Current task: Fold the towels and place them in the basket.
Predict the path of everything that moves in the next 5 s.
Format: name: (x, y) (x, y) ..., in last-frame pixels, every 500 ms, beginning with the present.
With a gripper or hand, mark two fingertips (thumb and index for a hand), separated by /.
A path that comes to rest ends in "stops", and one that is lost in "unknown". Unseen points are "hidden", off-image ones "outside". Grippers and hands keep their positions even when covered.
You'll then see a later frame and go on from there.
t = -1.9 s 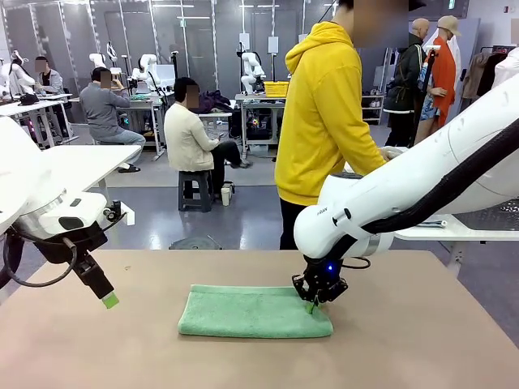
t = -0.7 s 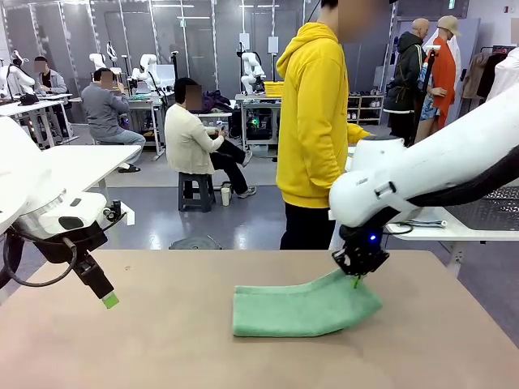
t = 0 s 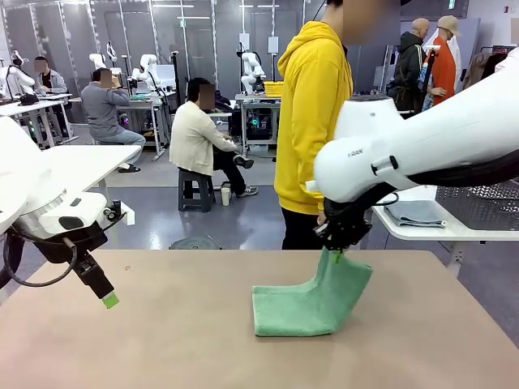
light green towel: (315, 301) (297, 306) (293, 308) stops
hand on the left: (327, 221)/(324, 229) outside outside outside outside (420, 207)/(416, 216) outside (348, 205)/(345, 212) outside outside (332, 206)/(327, 215)
robot's right gripper: (338, 259)/(336, 259) (297, 276)/(295, 277) (278, 289)/(275, 289) (287, 286)/(258, 290) (290, 281)/(259, 286) (294, 277)/(259, 282) (293, 277)/(259, 282) (293, 277)/(259, 282) (293, 277)/(259, 282) (299, 264)/(263, 266) (341, 264)/(306, 255)

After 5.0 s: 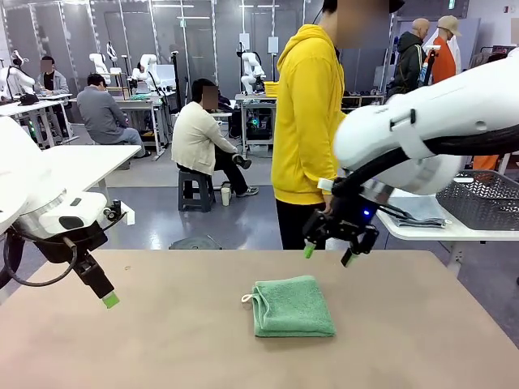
light green towel: (292, 307) (292, 307) (292, 307) (292, 307) (290, 307) (287, 307) (284, 307) (286, 306) (302, 301) (342, 301) (382, 300)
white towel: hidden (384, 152) (379, 143) (341, 155) (319, 164) (320, 169) (312, 176) (298, 185) (278, 189) (280, 195) (282, 202)
hand on the left: (332, 206)/(327, 215) (333, 207)/(326, 214) (330, 209)/(323, 216) (330, 187)/(323, 195) (329, 173)/(323, 182) (325, 171)/(322, 178) (314, 169)/(313, 177) (295, 172)/(292, 179) (270, 179)/(265, 185) (269, 183)/(264, 189) (268, 187)/(263, 192)
hand on the right: outside outside (384, 126)/(392, 124) (346, 143)/(351, 145) (325, 154)/(328, 160) (329, 158)/(332, 165) (316, 161)/(317, 174) (297, 168)/(292, 182) (275, 173)/(270, 186) (282, 176)/(277, 186) (289, 178)/(284, 187)
robot's right gripper: (341, 264)/(306, 255) (346, 287)/(317, 270) (335, 302)/(310, 283) (330, 309)/(305, 290) (310, 304)/(301, 297) (304, 302)/(303, 302) (301, 303)/(300, 302) (303, 303)/(301, 302) (317, 293)/(316, 292) (378, 292)/(377, 290) (424, 294)/(422, 292)

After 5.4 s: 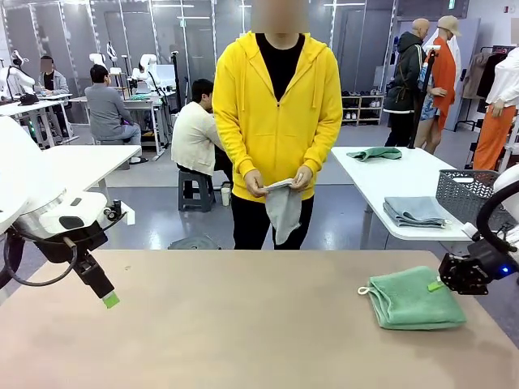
white towel: (283, 207) (277, 213) (272, 218) (269, 221) (270, 222) (274, 224) (279, 226) (267, 237) (238, 191) (229, 281) (232, 319)
hand on the left: (267, 190)/(262, 195) (262, 190)/(255, 197) (254, 192)/(247, 200) (241, 198)/(236, 205) (239, 200)/(235, 206) (241, 200)/(237, 207) (246, 201)/(242, 209) (230, 215)/(227, 223) (180, 144)/(174, 151) (166, 209)/(159, 215) (178, 266)/(169, 265)
hand on the right: (294, 180)/(290, 187) (298, 190)/(295, 199) (299, 199)/(297, 208) (291, 199)/(290, 207) (293, 199)/(293, 207) (297, 200)/(298, 209) (303, 201)/(303, 210) (294, 212)/(296, 220) (296, 147)/(300, 155) (298, 207)/(302, 216) (293, 265)/(299, 268)
robot's left gripper: (113, 304)/(98, 283) (113, 304)/(98, 283) (113, 304)/(98, 283) (113, 304)/(98, 283) (113, 304)/(98, 283) (113, 304)/(98, 283) (113, 304)/(98, 283) (89, 275)/(76, 260) (61, 252)/(48, 241) (60, 259)/(48, 249) (60, 259)/(47, 250)
robot's right gripper: (432, 291)/(431, 290) (449, 301)/(432, 288) (463, 284)/(441, 270) (463, 274)/(434, 258) (467, 275)/(438, 259) (467, 275)/(438, 259) (467, 274)/(438, 258) (466, 227)/(441, 226) (462, 209)/(446, 220) (460, 210)/(441, 231) (459, 208)/(442, 229)

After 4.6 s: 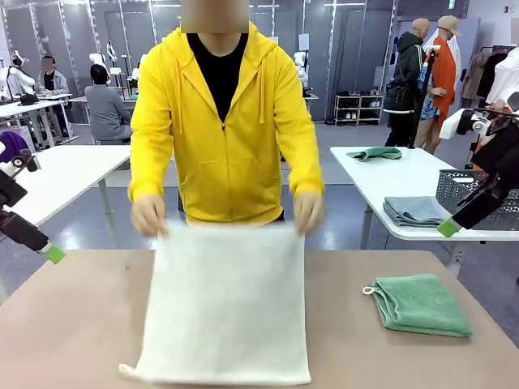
white towel: (228, 306) (234, 322) stops
darker green towel: (375, 153) (375, 153) (375, 153) (375, 153) (375, 153) hidden hidden hidden (373, 142) (363, 155) (365, 160)
hand on the left: (165, 229)/(158, 236) (182, 275)/(172, 272) (187, 248)/(181, 254) (199, 246)/(193, 254) (220, 245)/(215, 254) outside outside outside outside (379, 144)/(379, 151) (396, 148)/(394, 156)
hand on the right: (298, 227)/(302, 235) (292, 274)/(298, 276) (289, 216)/(293, 221) (291, 208)/(295, 215) (304, 205)/(306, 211) outside outside outside (367, 130)/(374, 126) (368, 129)/(374, 127) outside
robot's left gripper: (61, 259)/(48, 249) (60, 259)/(47, 250) (60, 259)/(47, 250) (60, 259)/(47, 250) (72, 268)/(68, 248) (77, 293)/(90, 255) (109, 318)/(125, 277) (129, 340)/(143, 300) (131, 342)/(145, 303) (132, 349)/(145, 310) (135, 375)/(147, 337)
robot's right gripper: (459, 210)/(441, 231) (459, 208)/(442, 229) (459, 208)/(442, 229) (459, 208)/(442, 229) (428, 208)/(420, 237) (374, 222)/(382, 267) (342, 282)/(355, 330) (331, 313)/(333, 357) (330, 316)/(331, 359) (329, 328)/(331, 371) (309, 349)/outside

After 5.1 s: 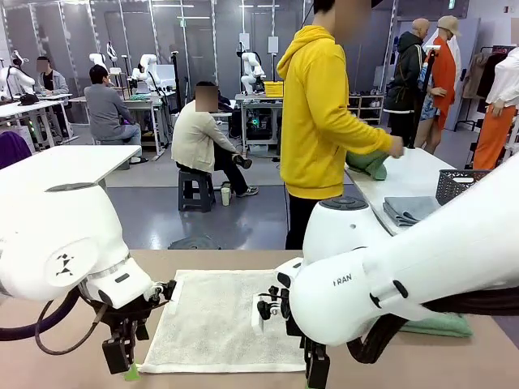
white towel: (234, 322) (234, 322) (234, 322) (234, 322) (234, 322) (233, 322) (233, 324) (232, 322) (231, 319) (232, 315) (233, 310)
darker green towel: (367, 160) (416, 136) (404, 172) (386, 174) (388, 175) (387, 174) (386, 170) (387, 170) (384, 170) (386, 173) hidden
hand on the left: (401, 149)/(398, 157) (441, 109)/(439, 116) (404, 161)/(400, 168) (411, 165)/(407, 172) (422, 174)/(417, 181) (413, 181)/(409, 188) (388, 182)/(383, 190) (383, 180)/(377, 189) (395, 175)/(388, 182) (400, 169)/(394, 176) outside
hand on the right: outside (402, 90)/(408, 86) outside outside outside outside (392, 160)/(400, 159) (386, 165)/(393, 164) outside outside outside
robot's left gripper: (135, 378)/(147, 340) (137, 387)/(150, 351) outside/(154, 357) outside/(154, 359) (148, 387)/(153, 372) (153, 378)/(153, 377) (154, 379)/(155, 375) (153, 371)/(154, 369) (152, 354)/(153, 351) (151, 357)/(152, 354) (169, 304)/(170, 301)
robot's right gripper: (306, 351)/outside (306, 354)/outside (305, 354)/outside (305, 355)/outside (307, 363)/outside (307, 362)/(308, 378) (309, 370)/(309, 371) (308, 359)/(308, 360) (306, 344)/(306, 345) (306, 344)/(306, 345) (301, 319)/(301, 320)

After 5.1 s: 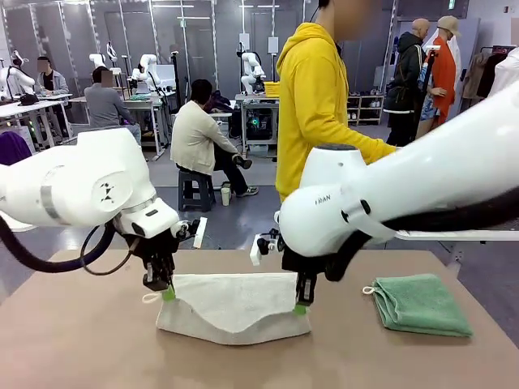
white towel: (234, 309) (233, 301) (234, 297) stops
darker green towel: hidden (416, 200) (417, 205) (417, 205) (417, 206) (414, 204) (409, 198) (407, 190) hidden hidden hidden
folded blue-grey towels: hidden (415, 211) (415, 211) (415, 211) (415, 211) (414, 211) (410, 207) (406, 200) hidden hidden hidden
dark grey plastic basket: (483, 200) (483, 200) (483, 200) (482, 200) (479, 198) (469, 192) (461, 186) hidden hidden hidden hidden
hand on the left: outside (437, 209)/(430, 216) (419, 216)/(411, 223) (391, 217)/(384, 224) (393, 218)/(387, 227) (420, 217)/(415, 227) (418, 208)/(413, 217) (418, 195)/(413, 203) outside outside outside
robot's left gripper: (172, 298)/(172, 296) (174, 281)/(174, 280) (182, 268)/(182, 267) (181, 270)/(181, 269) (179, 270)/(179, 268) (179, 273)/(181, 261) (179, 268)/(181, 254) (175, 270)/(179, 249) (175, 271)/(180, 250) (173, 264)/(174, 243) (142, 273)/(131, 254)
robot's right gripper: (299, 312)/(299, 313) (294, 284)/(294, 284) (293, 272)/(293, 272) (293, 271)/(292, 272) (294, 272)/(293, 273) (292, 264)/(289, 275) (292, 258)/(289, 272) (295, 249)/(291, 269) (295, 251)/(290, 271) (298, 245)/(291, 265) (317, 250)/(293, 267)

